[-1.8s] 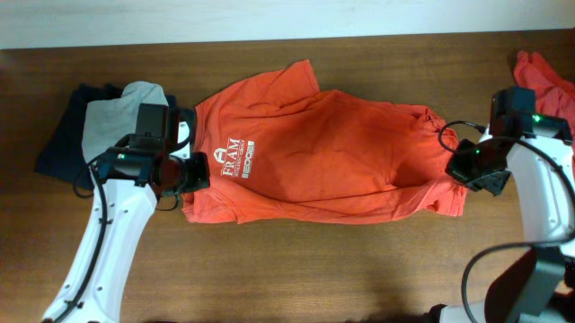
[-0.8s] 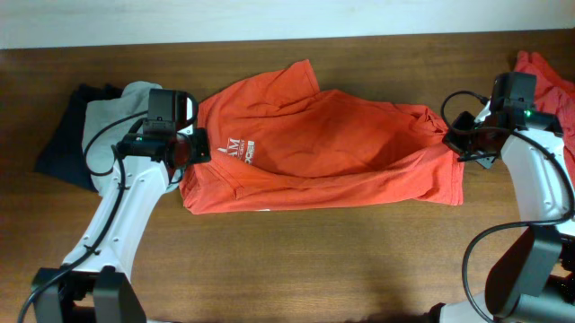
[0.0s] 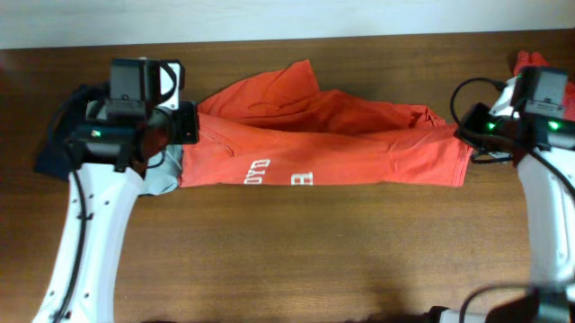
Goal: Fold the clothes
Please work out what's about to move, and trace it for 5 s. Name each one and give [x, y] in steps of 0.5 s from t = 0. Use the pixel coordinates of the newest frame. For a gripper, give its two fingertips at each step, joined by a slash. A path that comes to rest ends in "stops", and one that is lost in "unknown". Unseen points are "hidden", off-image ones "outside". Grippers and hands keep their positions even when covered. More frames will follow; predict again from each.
orange t-shirt with white print: [319, 139] [261, 144] [298, 215] [337, 157] [326, 68] [328, 117] [336, 125] [344, 133] [346, 135] [338, 138] [325, 145]
robot's left gripper: [182, 118]/[182, 118] [56, 129]/[56, 129] [33, 109]/[33, 109] outside outside [177, 73]/[182, 74] [178, 81]/[190, 83] [200, 111]/[214, 113] [229, 167]/[248, 170] [245, 176]/[245, 176] [191, 185]/[191, 185]
robot's right gripper: [464, 130]/[464, 130] [546, 127]/[546, 127] outside [521, 3]/[522, 4] [536, 29]/[536, 29] [498, 122]/[498, 122] [473, 147]/[499, 159] [473, 130]/[507, 146] [442, 139]/[474, 159] [441, 135]/[473, 155] [447, 126]/[453, 130]

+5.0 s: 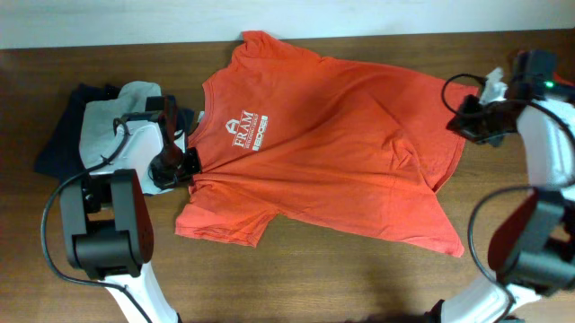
orange t-shirt with white print: [325, 145] [325, 145] [330, 143] [336, 140] [336, 140] [331, 138] [317, 135] [313, 135] [320, 137] stops
robot's left gripper: [191, 185]/[191, 185] [188, 186]/[194, 184] [184, 187]/[197, 183] [179, 167]/[197, 163] [214, 111]/[218, 111] [242, 125]/[242, 125] [206, 105]/[206, 105] [203, 107]/[214, 106] [194, 89]/[210, 88] [194, 99]/[211, 98] [168, 87]/[188, 88]
robot's right gripper: [447, 126]/[453, 130] [427, 144]/[427, 144] [450, 125]/[451, 125] [453, 102]/[468, 112] [452, 92]/[467, 104] [428, 95]/[444, 106] [419, 115]/[440, 125] [419, 162]/[420, 162] [448, 152]/[449, 152] [464, 117]/[477, 124] [468, 103]/[482, 112]

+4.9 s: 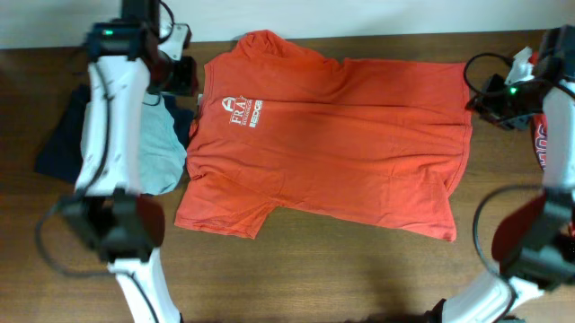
robot's left gripper: [174, 87]/[194, 88] [146, 116]/[166, 117] [171, 167]/[190, 168] [184, 194]/[203, 194] [185, 194]/[203, 194] [181, 195]/[208, 195] [185, 196]/[209, 196] [188, 216]/[217, 215] [176, 237]/[206, 230] [181, 222]/[199, 216] [193, 220]/[194, 220]
robot's right gripper: [466, 106]/[480, 114] [475, 118]/[495, 126] [434, 183]/[462, 196] [417, 209]/[417, 209] [411, 229]/[411, 229] [420, 216]/[431, 223] [433, 214]/[440, 219] [413, 206]/[433, 223] [408, 220]/[429, 237] [407, 221]/[430, 237] [414, 226]/[435, 242]

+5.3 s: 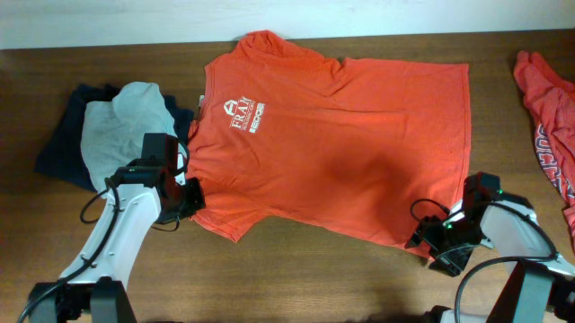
orange t-shirt with white print: [331, 145] [331, 145] [331, 145] [331, 145] [331, 148] [332, 145] [336, 135] [337, 127] stops
robot's left gripper: [191, 208]/[191, 208] [191, 209]/[191, 209] [193, 211]/[193, 211] [193, 211]/[194, 211] [192, 216]/[192, 216] [191, 187]/[191, 187] [208, 149]/[208, 149] [225, 108]/[225, 108] [232, 106]/[232, 106] [210, 91]/[245, 84] [194, 138]/[231, 133]
robot's right gripper: [406, 247]/[429, 267] [417, 255]/[420, 257] [410, 247]/[435, 268] [428, 250]/[430, 251] [435, 251]/[436, 252] [431, 234]/[431, 234] [432, 205]/[432, 205] [437, 171]/[437, 172] [449, 170]/[449, 170] [441, 163]/[455, 186] [423, 193]/[442, 218]

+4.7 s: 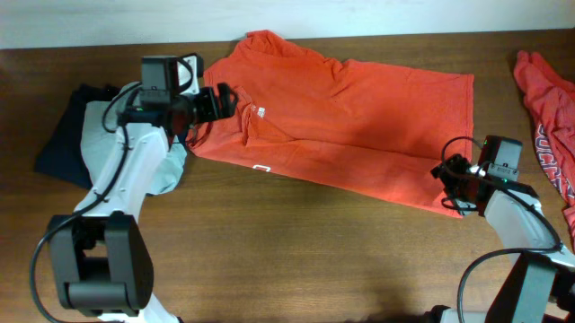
orange t-shirt with white print: [337, 126] [337, 126] [337, 126] [338, 126] [339, 126] [340, 128] [344, 146] [344, 157] stops
robot's left gripper: [197, 109]/[233, 102] [189, 144]/[226, 141] [188, 147]/[225, 144] [188, 155]/[224, 151] [195, 166]/[229, 158] [212, 156]/[213, 156] [219, 209]/[220, 208] [231, 230]/[236, 229] [201, 158]/[241, 150] [211, 89]/[244, 83] [225, 77]/[254, 74]
robot's right gripper: [435, 171]/[451, 194] [420, 201]/[440, 227] [424, 192]/[433, 207] [432, 200]/[433, 200] [436, 201]/[437, 201] [437, 201]/[438, 202] [461, 213]/[462, 214] [459, 201]/[473, 219] [477, 137]/[495, 159] [460, 125]/[476, 143] [458, 129]/[473, 147]

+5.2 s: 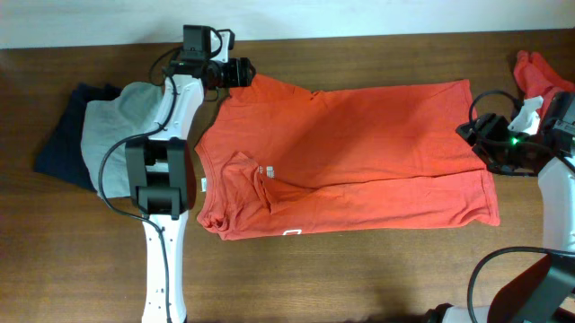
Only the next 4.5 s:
orange t-shirt with white print: [343, 160] [343, 160] [343, 160] [343, 160] [343, 160] [343, 160] [347, 162] [351, 165] stops
robot's left gripper: [231, 72]/[256, 71] [252, 79]/[252, 79] [234, 62]/[252, 63] [233, 64]/[257, 66] [242, 73]/[262, 75] [253, 78]/[253, 78] [249, 86]/[249, 86] [264, 110]/[264, 110] [260, 112]/[260, 112] [264, 152]/[264, 152]
robot's right gripper: [458, 129]/[473, 147] [457, 132]/[472, 149] [460, 131]/[475, 148] [446, 132]/[462, 148] [443, 137]/[460, 153] [445, 140]/[461, 156] [460, 107]/[478, 116] [447, 100]/[466, 113] [441, 100]/[458, 114] [440, 103]/[456, 117]

